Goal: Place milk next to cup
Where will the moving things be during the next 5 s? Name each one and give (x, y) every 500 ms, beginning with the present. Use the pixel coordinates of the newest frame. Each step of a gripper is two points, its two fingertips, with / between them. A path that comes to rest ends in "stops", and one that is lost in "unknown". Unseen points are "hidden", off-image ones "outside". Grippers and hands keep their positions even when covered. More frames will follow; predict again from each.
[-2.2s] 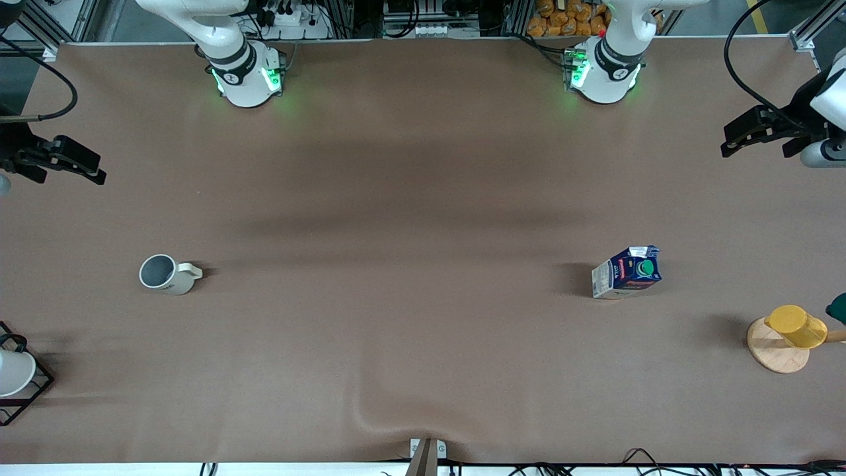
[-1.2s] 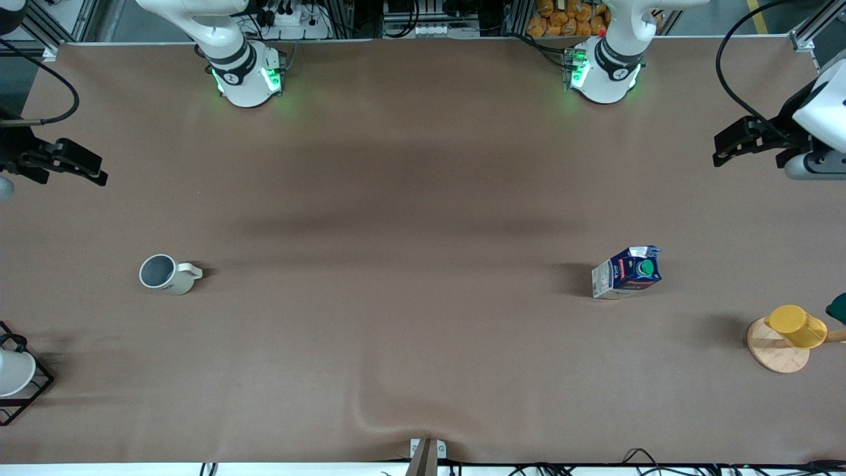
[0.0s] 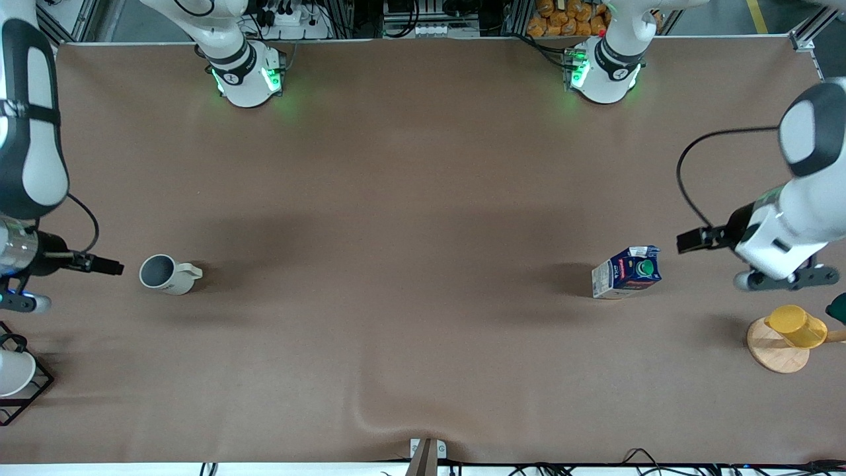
grey mug: (168, 274) (168, 274) (168, 274) (172, 280) (178, 290) (185, 300) (236, 307) (316, 305) (379, 297) (420, 288) (431, 288)
robot's left gripper: (680, 251)/(727, 246) (652, 274)/(694, 267) (634, 271)/(673, 265) (621, 268)/(659, 262) (626, 268)/(652, 264) (627, 268)/(650, 265) (627, 269)/(647, 266) (635, 270)/(652, 267) (636, 260)/(655, 258) (633, 259)/(652, 256) (623, 258)/(642, 254)
robot's right gripper: (79, 262)/(119, 270) (104, 273)/(139, 281) (132, 261)/(165, 269) (139, 266)/(155, 270) (144, 271)/(146, 272) (152, 290)/(154, 291) (211, 300)/(213, 301) (304, 293)/(306, 295) (380, 282)/(381, 284) (411, 272)/(412, 273) (425, 270)/(426, 273)

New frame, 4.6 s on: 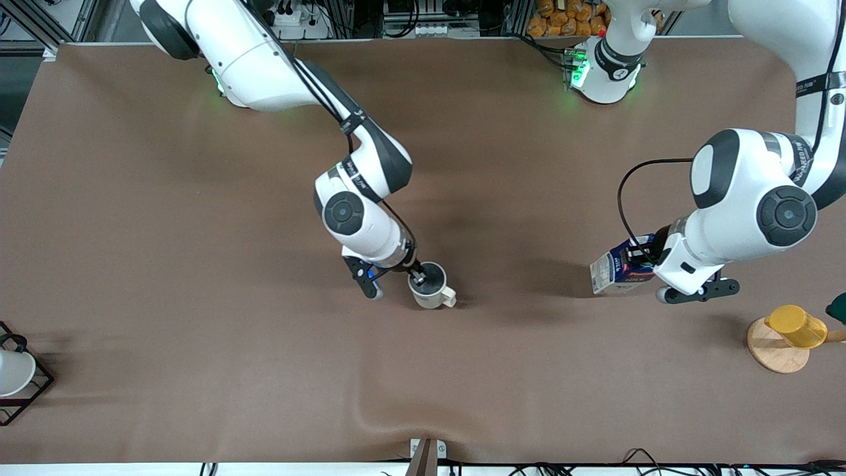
blue and white milk carton: (624, 266) (619, 265) (613, 262) (588, 253) (542, 234) (494, 216) (473, 215) (450, 219) (439, 222) (439, 229) (440, 236)
robot's left gripper: (629, 259)/(648, 255) (622, 257)/(641, 254) (618, 256)/(636, 251) (594, 252)/(611, 243) (540, 233)/(552, 218) (487, 207)/(501, 194) (467, 202)/(486, 198) (452, 210)/(470, 211) (430, 209)/(448, 208) (435, 222)/(453, 221) (432, 228)/(451, 226)
robot's right gripper: (418, 270)/(420, 272) (422, 271)/(426, 277) (410, 256)/(425, 285) (312, 254)/(337, 287) (201, 250)/(234, 272) (129, 239)/(168, 251) (79, 217)/(130, 217) (52, 195)/(108, 189) (32, 178)/(91, 172) (39, 178)/(95, 175) (46, 179)/(101, 176)

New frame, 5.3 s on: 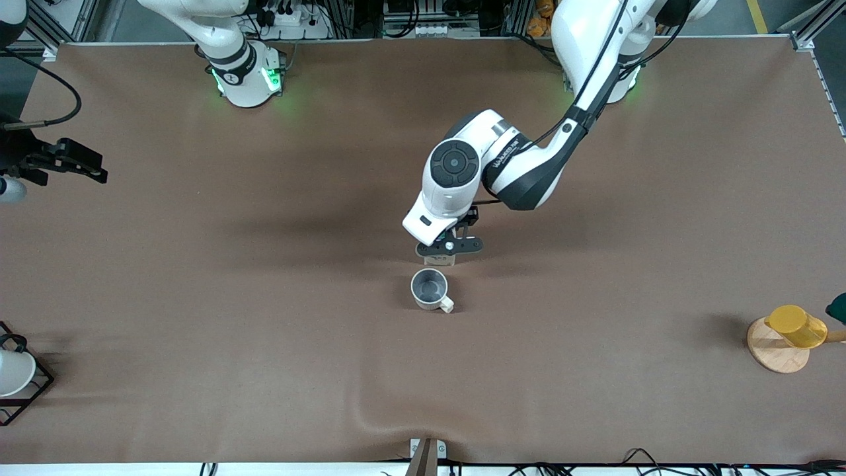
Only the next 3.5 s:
robot's left gripper: (426, 229)/(454, 226) (416, 229)/(456, 226) (480, 226)/(525, 217) (613, 241)/(664, 236) (700, 237)/(756, 232) (726, 213)/(783, 212) (730, 192)/(789, 191) (708, 180)/(762, 179)

